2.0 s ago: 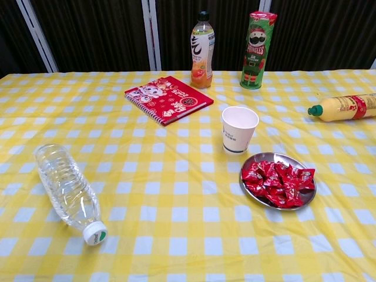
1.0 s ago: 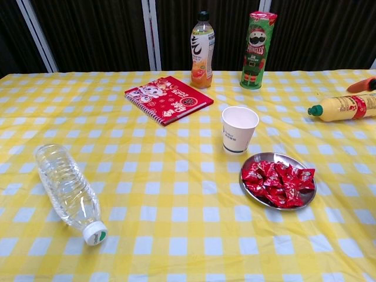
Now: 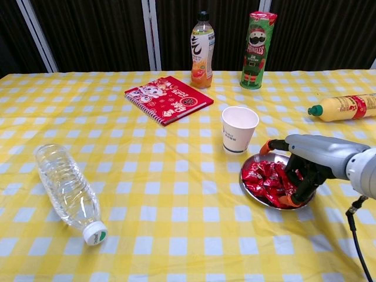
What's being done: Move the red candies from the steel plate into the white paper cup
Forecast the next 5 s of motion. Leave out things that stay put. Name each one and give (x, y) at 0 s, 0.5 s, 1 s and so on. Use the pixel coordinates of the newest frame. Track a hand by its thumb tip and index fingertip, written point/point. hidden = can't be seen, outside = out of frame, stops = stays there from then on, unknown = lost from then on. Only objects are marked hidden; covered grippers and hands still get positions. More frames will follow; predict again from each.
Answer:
red wrapped candy: (251, 173) (249, 169) (246, 162) (243, 160) (236, 161) stops
red wrapped candy: (271, 180) (268, 171) (263, 166) (266, 145) (258, 109) (247, 106) (238, 118) (235, 130) (233, 132) (231, 131) (237, 126)
red wrapped candy: (281, 170) (276, 165) (271, 161) (264, 138) (256, 100) (246, 96) (238, 106) (238, 106) hidden hidden (231, 126)
red wrapped candy: (263, 182) (263, 180) (258, 172) (252, 171) (254, 173) stops
red wrapped candy: (265, 169) (261, 164) (256, 157) (258, 157) (262, 160) stops
red wrapped candy: (275, 196) (270, 188) (268, 177) (270, 168) (273, 170) stops
five-fingered robot hand: (279, 200)/(261, 155) (273, 192)/(265, 159) (270, 179)/(263, 158) (270, 151)/(262, 141) (262, 112)/(256, 102) (251, 108)/(245, 99) (242, 121)/(237, 112) (237, 130)/(233, 115) (236, 130)/(235, 117) (229, 119)/(226, 101) (262, 119)/(251, 89)

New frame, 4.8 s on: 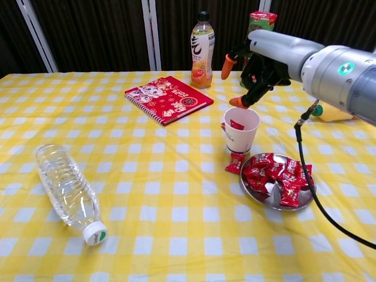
round steel plate: (278, 182) (278, 182) (278, 182) (279, 181) (280, 189) (280, 192) stops
red wrapped candy: (289, 171) (289, 171) (289, 171) (290, 169) (281, 177) (276, 157) (265, 124) (243, 103) (230, 113) (230, 112) (238, 109)
red wrapped candy: (257, 184) (257, 184) (257, 184) (259, 183) (263, 193) (265, 200) (266, 203) stops
red wrapped candy: (254, 173) (254, 173) (254, 173) (257, 171) (259, 182) (261, 189) (262, 193) stops
red wrapped candy: (263, 161) (263, 161) (263, 161) (265, 159) (258, 167) (254, 172) stops
red wrapped candy: (273, 170) (273, 170) (273, 170) (276, 168) (268, 171) (263, 173) stops
red wrapped candy: (290, 194) (290, 194) (290, 194) (290, 195) (289, 197) (290, 202) (292, 206) stops
red wrapped candy: (304, 176) (304, 176) (304, 176) (304, 176) (301, 182) (303, 188) (304, 192) stops
five-fingered robot hand: (230, 102)/(223, 79) (311, 144)/(292, 105) (309, 193)/(289, 145) (300, 204)/(282, 157) (292, 188)/(285, 173) (288, 161)/(284, 154) (277, 127)/(274, 120) (255, 106)/(253, 100) (241, 116)/(239, 112) (239, 115)/(238, 111) (246, 112)/(245, 109)

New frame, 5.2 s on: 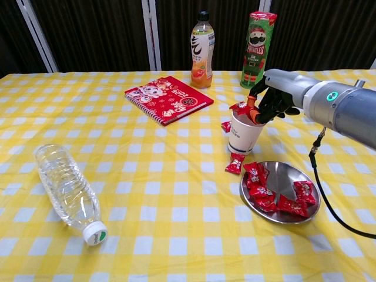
red wrapped candy: (243, 109) (245, 126) (247, 132) stops
red wrapped candy: (266, 203) (266, 203) (266, 203) (266, 203) (266, 203) (266, 203) (266, 203) (266, 203) (264, 201) (266, 190) (272, 149)
red wrapped candy: (262, 193) (262, 193) (262, 193) (262, 193) (262, 193) (262, 193) (262, 193) (262, 194) (270, 195) (276, 185) (284, 143)
red wrapped candy: (252, 175) (252, 175) (252, 175) (252, 175) (252, 175) (252, 175) (253, 175) (253, 175) (252, 180) (252, 186) (252, 187)
red wrapped candy: (292, 206) (292, 206) (292, 206) (292, 206) (292, 206) (292, 206) (291, 205) (291, 205) (298, 206) (302, 207) (302, 207)
five-fingered robot hand: (251, 112)/(249, 109) (253, 118)/(247, 116) (251, 113)/(241, 103) (276, 120)/(264, 93) (295, 182)/(279, 149) (282, 200)/(266, 167) (280, 210)/(264, 176) (278, 215)/(262, 183) (275, 208)/(266, 189) (276, 193)/(270, 182) (283, 151)/(278, 142)

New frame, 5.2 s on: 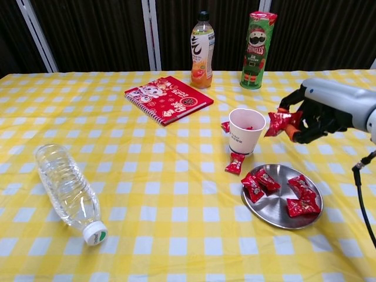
red wrapped candy: (276, 126) (266, 100) (261, 114) (253, 122) (247, 127) (246, 127) (246, 127) (246, 127) (246, 127) (246, 127) hidden
red wrapped candy: (289, 120) (278, 95) (270, 109) (259, 118) (252, 127) (251, 129) (251, 129) (251, 129) (251, 129) (251, 129) hidden
five-fingered robot hand: (287, 127)/(282, 119) (276, 103)/(273, 95) (269, 116)/(265, 110) (262, 118)/(256, 113) (265, 112)/(255, 103) (298, 123)/(283, 109) (338, 137)/(319, 121) (288, 153)/(271, 132) (246, 176)/(230, 157) (246, 166)/(230, 143) (239, 165)/(228, 146)

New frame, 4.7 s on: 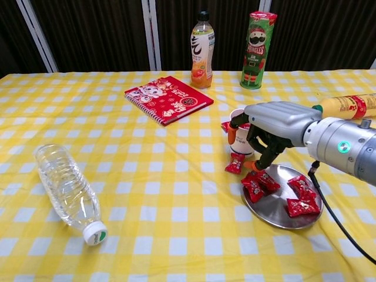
round steel plate: (283, 196) (283, 196) (283, 196) (283, 196) (283, 196) (283, 196) (283, 196) (283, 196) (283, 196) (283, 196) (295, 198)
red wrapped candy: (253, 187) (253, 187) (253, 187) (253, 187) (253, 187) (253, 189) (254, 192) (254, 193) (254, 193) (254, 193) (270, 197)
red wrapped candy: (267, 180) (267, 180) (267, 180) (267, 180) (267, 180) (267, 180) (267, 180) (267, 180) (267, 180) (267, 180) (276, 183)
red wrapped candy: (302, 207) (302, 207) (302, 207) (302, 207) (302, 207) (302, 207) (302, 207) (302, 207) (302, 207) (302, 207) (316, 207)
five-fingered robot hand: (244, 164)/(231, 144) (236, 165)/(226, 148) (234, 170)/(224, 153) (239, 163)/(226, 147) (240, 165)/(225, 148) (243, 168)/(227, 151) (250, 163)/(234, 146) (281, 164)/(264, 152) (310, 179)/(292, 172) (314, 204)/(296, 196) (337, 205)/(317, 197)

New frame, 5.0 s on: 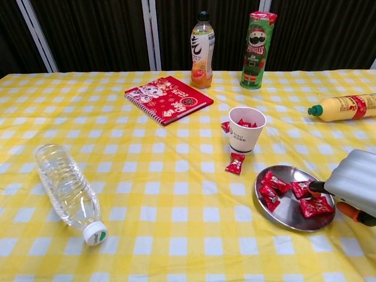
round steel plate: (295, 198) (318, 197) (321, 197) stops
red wrapped candy: (235, 163) (235, 163) (235, 163) (235, 163) (235, 163) (235, 163) (235, 163) (236, 163) (243, 166) (248, 157) (259, 127)
red wrapped candy: (270, 197) (294, 203) (298, 203) stops
red wrapped candy: (276, 183) (297, 186) (300, 185) stops
red wrapped candy: (316, 207) (339, 202) (342, 202) stops
red wrapped candy: (304, 189) (324, 185) stops
five-fingered robot hand: (337, 205)/(317, 197) (360, 196)/(341, 187) (339, 188)/(315, 170) (292, 170)/(267, 150) (258, 166)/(233, 148) (245, 168)/(222, 151) (244, 171)/(224, 157) (244, 172)/(230, 162) (245, 172)/(237, 165) (254, 165)/(245, 156) (266, 135)/(257, 123)

